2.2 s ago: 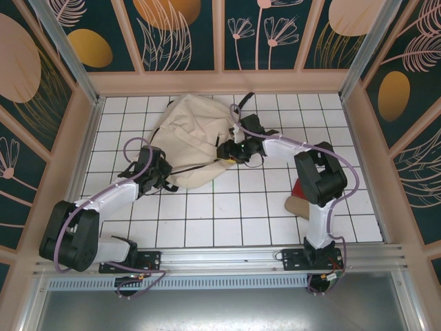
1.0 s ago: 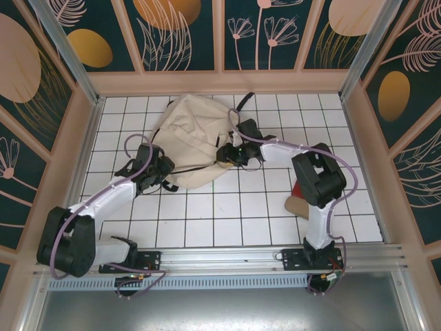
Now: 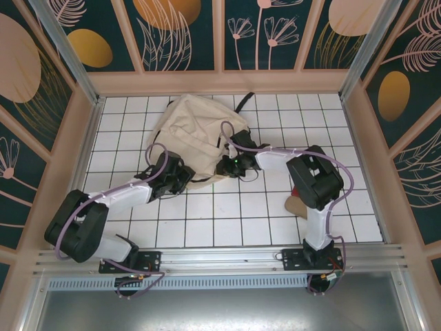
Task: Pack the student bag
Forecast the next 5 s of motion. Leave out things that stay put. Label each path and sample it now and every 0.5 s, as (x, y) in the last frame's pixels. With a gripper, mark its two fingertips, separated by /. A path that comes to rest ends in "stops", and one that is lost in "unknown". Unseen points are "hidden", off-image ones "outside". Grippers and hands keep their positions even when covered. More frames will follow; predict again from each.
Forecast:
beige backpack: (196, 141) (196, 141) (196, 141) (196, 141) (196, 141) (197, 140) (199, 140) (199, 140) (199, 140) (215, 146) (232, 154)
robot's left gripper: (189, 181)/(193, 175) (190, 184)/(190, 183) (190, 184)/(190, 183) (190, 184)/(190, 184) (191, 183)/(191, 183) (188, 184)/(193, 179) (160, 149)/(178, 135) (153, 147)/(173, 134) (155, 146)/(175, 134) (160, 148)/(180, 137) (172, 144)/(190, 135)
robot's right gripper: (218, 173)/(221, 174) (215, 162)/(220, 163) (215, 168)/(220, 169) (218, 167)/(218, 167) (227, 155)/(228, 155) (229, 144)/(235, 145) (230, 148)/(241, 152) (228, 164)/(234, 168) (229, 171)/(229, 171) (260, 165)/(260, 165) (265, 138)/(275, 141)

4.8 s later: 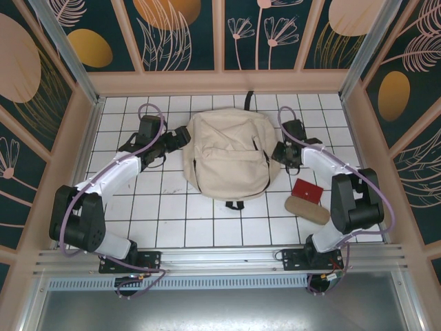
beige backpack: (232, 154) (232, 154) (232, 154) (233, 154) (233, 153) (232, 154) (232, 154) (228, 154) (223, 155) (214, 158) (214, 159)
robot's left gripper: (167, 145)/(186, 136) (181, 146)/(198, 138) (190, 150)/(202, 144) (196, 161)/(205, 156) (196, 161)/(205, 156) (202, 143)/(215, 138) (240, 141)/(249, 139) (245, 143)/(252, 141) (244, 144)/(248, 143) (227, 144)/(234, 143) (228, 155)/(233, 155)
robot's right gripper: (277, 157)/(284, 160) (248, 137)/(256, 137) (253, 142)/(255, 142) (244, 138)/(245, 138) (227, 140)/(227, 140) (259, 132)/(268, 136) (258, 148)/(264, 152) (257, 150)/(259, 151) (256, 151)/(256, 151) (238, 164)/(238, 164) (237, 165)/(237, 165)

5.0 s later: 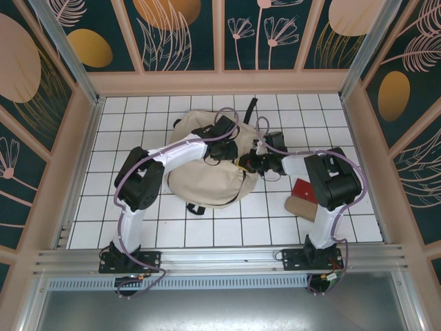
robot's left gripper: (228, 155)/(233, 154) (230, 157)/(235, 157) (233, 157)/(237, 157) (234, 157)/(239, 158) (234, 159)/(238, 159) (233, 156)/(233, 156) (231, 147)/(231, 147) (231, 148)/(231, 148) (220, 150)/(220, 150) (188, 140)/(188, 140) (184, 143)/(184, 143)
robot's right gripper: (237, 165)/(237, 165) (238, 165)/(238, 165) (243, 161)/(245, 163) (254, 155)/(258, 159) (255, 156)/(259, 159) (255, 157)/(259, 160) (245, 158)/(249, 162) (237, 159)/(239, 163) (240, 163)/(240, 163) (245, 165)/(245, 165) (248, 146)/(248, 147)

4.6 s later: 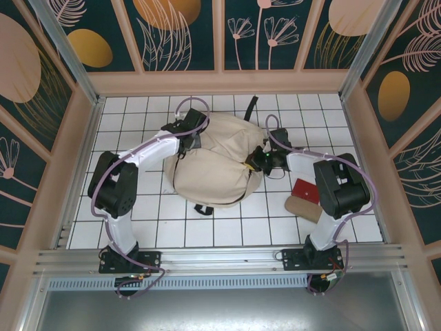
red wallet: (307, 191) (307, 191) (307, 191) (307, 191) (307, 191) (307, 191) (306, 191) (296, 187) (280, 181) (279, 181) (274, 186)
robot's left gripper: (185, 140)/(185, 140) (184, 144)/(184, 144) (186, 146)/(186, 146) (186, 146)/(187, 146) (185, 146)/(188, 146) (168, 139)/(188, 134) (165, 136)/(190, 131) (168, 137)/(193, 132) (173, 138)/(196, 134) (181, 140)/(204, 135) (196, 143)/(218, 139)
robot's right gripper: (246, 164)/(246, 164) (247, 142)/(251, 145) (221, 139)/(225, 141) (219, 152)/(222, 153) (222, 156)/(225, 158) (268, 141)/(282, 148) (299, 177)/(318, 192) (282, 172)/(300, 185) (281, 164)/(299, 175) (273, 159)/(291, 168) (265, 178)/(284, 186)

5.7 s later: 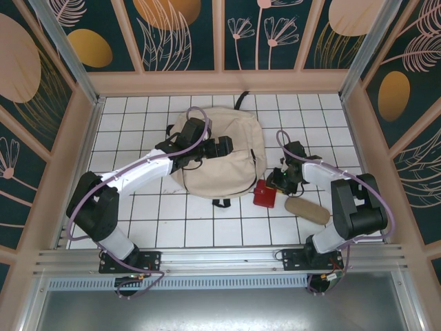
red wallet: (265, 194) (269, 183) (257, 145) (249, 132) (244, 128) (242, 125) (246, 127) (255, 139) (259, 148) (253, 149) (245, 154)
robot's left gripper: (208, 149)/(229, 145) (206, 148)/(228, 144) (210, 135)/(227, 128) (229, 128)/(237, 122) (235, 126)/(236, 125) (236, 124)/(237, 123) (220, 127)/(231, 121) (205, 126)/(219, 123) (205, 136)/(215, 134) (208, 137)/(215, 136) (211, 134)/(211, 134)
robot's right gripper: (268, 187)/(275, 190) (276, 181)/(276, 181) (270, 135)/(270, 135) (250, 122)/(251, 122) (249, 120)/(251, 123) (245, 122)/(246, 127) (254, 125)/(254, 125) (265, 145)/(266, 146) (265, 147)/(266, 147) (255, 149)/(255, 149) (251, 150)/(251, 150)

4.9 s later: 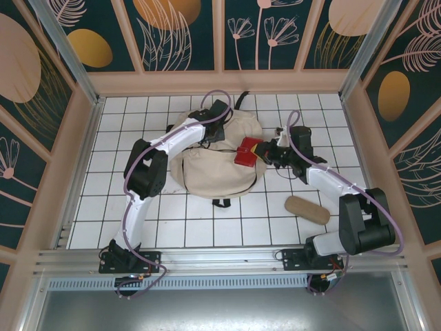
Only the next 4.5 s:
red wallet: (249, 152) (232, 160) (225, 159) (221, 142) (215, 132) (216, 134) (218, 138) (216, 139) (210, 137) (209, 137)
robot's left gripper: (211, 136)/(211, 136) (211, 126)/(211, 126) (211, 126)/(211, 126) (213, 126)/(213, 126) (211, 120)/(211, 120) (209, 120)/(209, 120) (208, 121)/(209, 121) stops
robot's right gripper: (253, 150)/(253, 151) (236, 158)/(237, 158) (230, 158)/(230, 158) (228, 140)/(228, 140) (223, 128)/(223, 129) (223, 128)/(225, 135) (224, 136)/(226, 141) (224, 142)/(225, 144) (215, 134)/(216, 136) (217, 136)/(219, 142)

